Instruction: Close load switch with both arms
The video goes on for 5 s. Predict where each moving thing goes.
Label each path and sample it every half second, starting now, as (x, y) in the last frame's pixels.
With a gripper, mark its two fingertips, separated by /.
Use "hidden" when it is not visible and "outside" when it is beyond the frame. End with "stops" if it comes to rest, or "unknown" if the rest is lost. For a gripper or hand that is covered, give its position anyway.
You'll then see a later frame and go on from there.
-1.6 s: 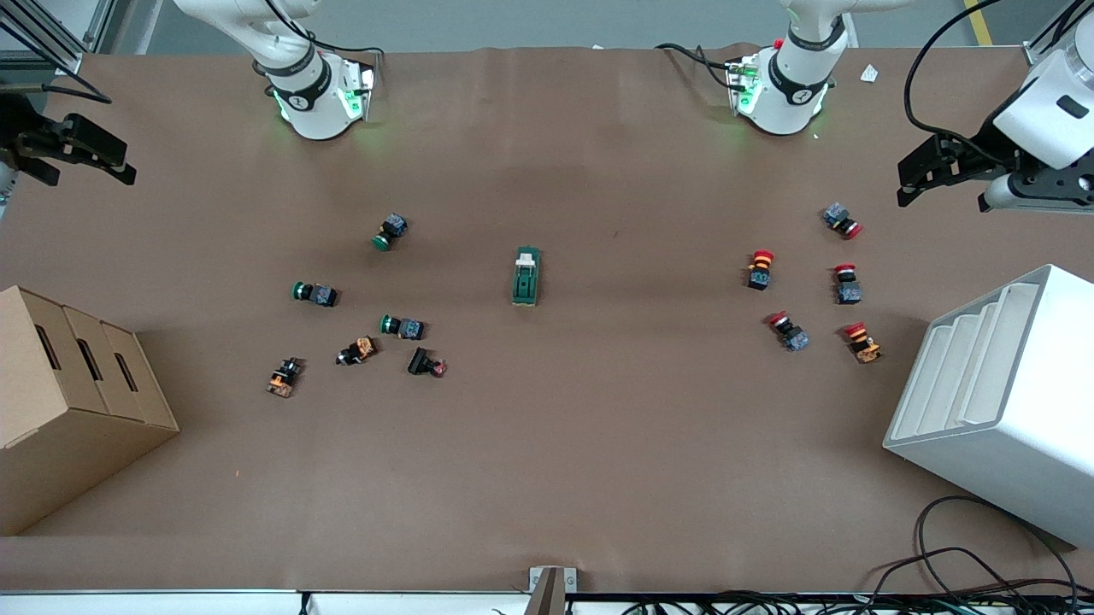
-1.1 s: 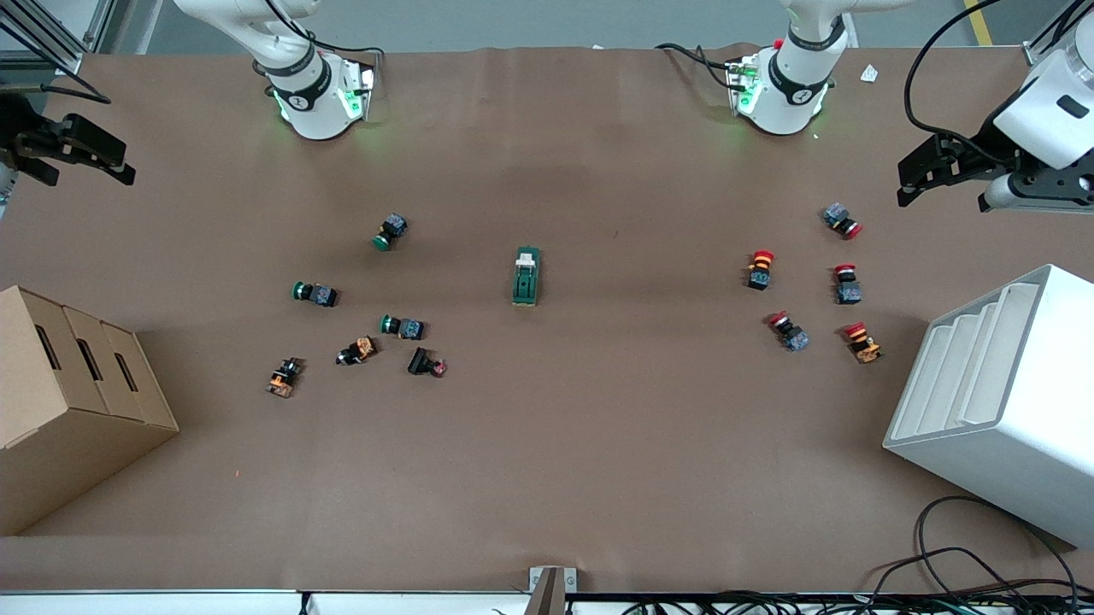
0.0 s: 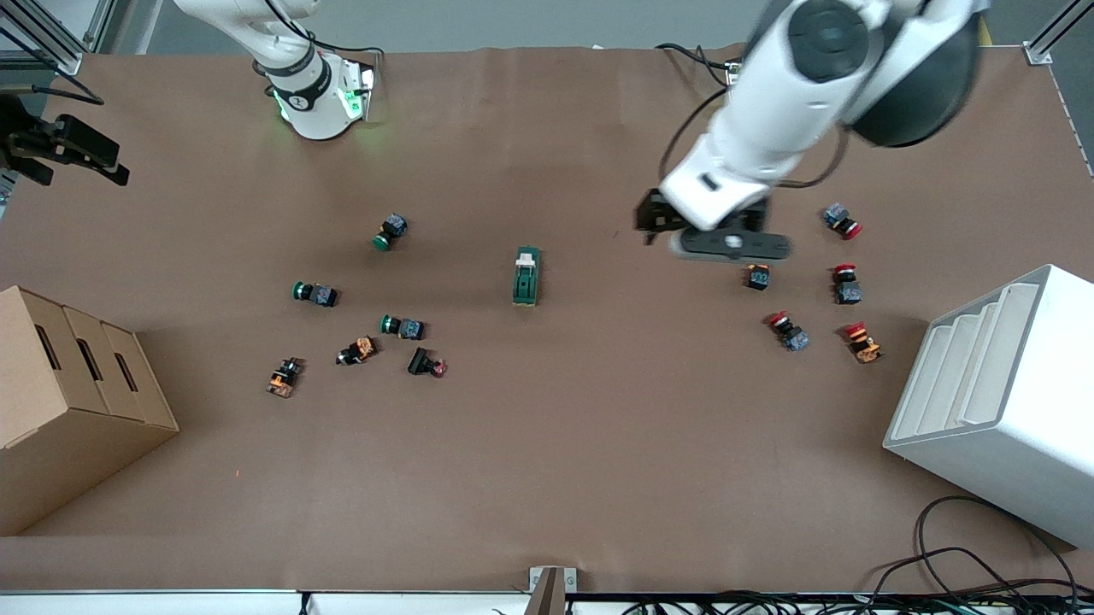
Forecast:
robot's left gripper: (649, 240)/(711, 245) (539, 239)/(593, 237) (509, 249)/(555, 243) (496, 253)/(538, 250) (503, 253)/(545, 252) stops
robot's right gripper: (53, 179)/(124, 179) (51, 180)/(123, 180) (72, 204)/(139, 205) (142, 214)/(204, 227) (299, 227)/(348, 252) (412, 236)/(452, 264) (480, 241)/(514, 269) (513, 236)/(545, 263) (525, 247)/(555, 273) (526, 251)/(556, 277) (526, 254)/(556, 283)

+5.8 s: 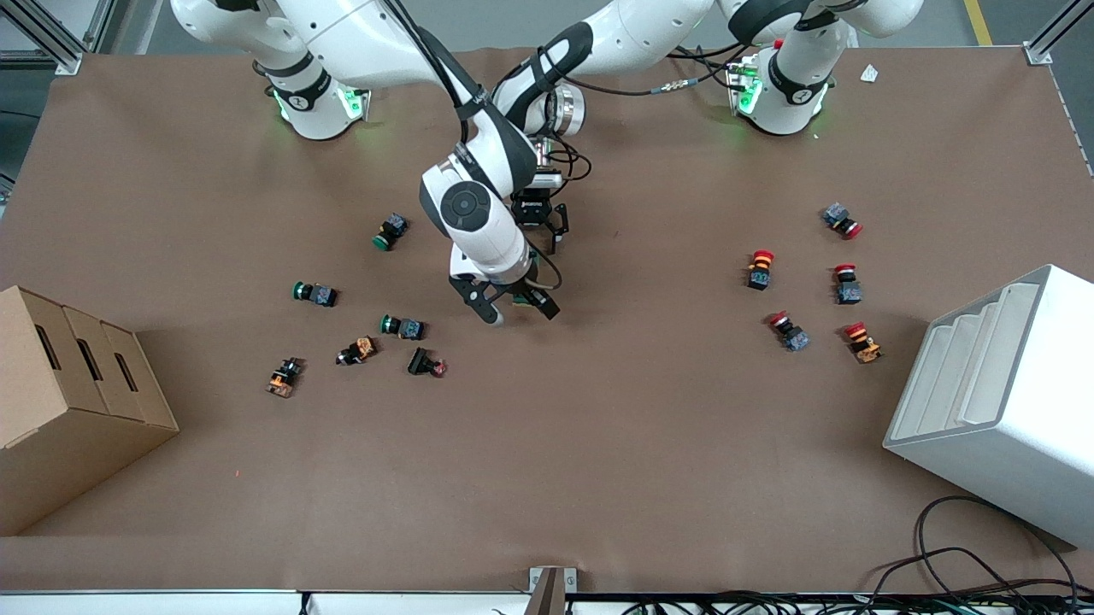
robot's left gripper: (510, 254)/(551, 254) (510, 254)/(551, 254) (510, 254)/(551, 254) (511, 257)/(552, 257) (514, 268)/(556, 266) (510, 269)/(555, 263) (534, 279)/(586, 270) (608, 316)/(670, 308) (716, 314)/(784, 308) (847, 277)/(922, 280) (900, 233)/(976, 237)
robot's right gripper: (521, 284)/(550, 313) (523, 292)/(552, 320) (524, 303)/(553, 331) (494, 326)/(525, 354) (396, 339)/(439, 358) (259, 320)/(311, 327) (134, 282)/(195, 282) (50, 270)/(119, 270) (58, 266)/(128, 264) (60, 254)/(129, 253) (56, 231)/(127, 227)

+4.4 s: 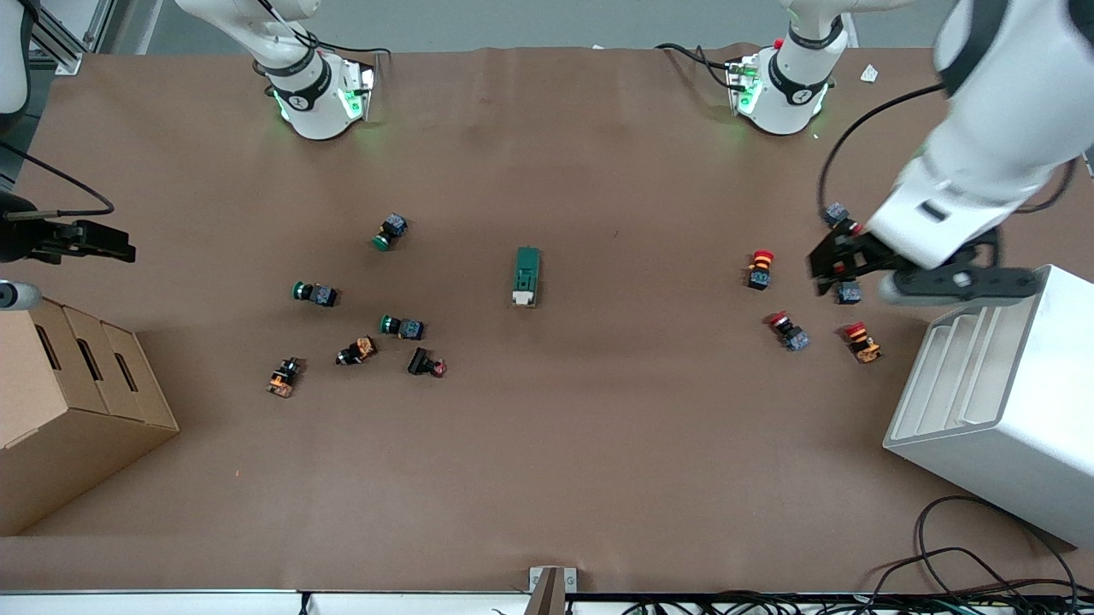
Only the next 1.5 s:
robot's left gripper: (821, 291)/(894, 291) (892, 238)/(969, 242) (914, 214)/(989, 216) (911, 188)/(985, 189)
robot's right gripper: (61, 257)/(130, 255) (57, 237)/(127, 234) (50, 202)/(123, 198) (43, 177)/(116, 173)

